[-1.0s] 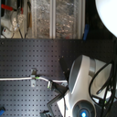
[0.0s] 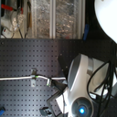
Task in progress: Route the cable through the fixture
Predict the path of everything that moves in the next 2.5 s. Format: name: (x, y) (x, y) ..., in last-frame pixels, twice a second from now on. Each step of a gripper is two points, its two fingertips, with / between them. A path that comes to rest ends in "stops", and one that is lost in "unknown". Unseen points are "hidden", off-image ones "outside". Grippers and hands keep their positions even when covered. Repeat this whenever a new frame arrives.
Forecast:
white cable: (61, 79) (58, 76) (58, 75) (58, 70) (58, 69) (58, 66)
robot's right gripper: (70, 83)/(71, 83) (67, 81)/(67, 80) (66, 79)/(67, 79) (64, 75)/(64, 74) (63, 73)/(63, 72) (61, 70)/(62, 70)

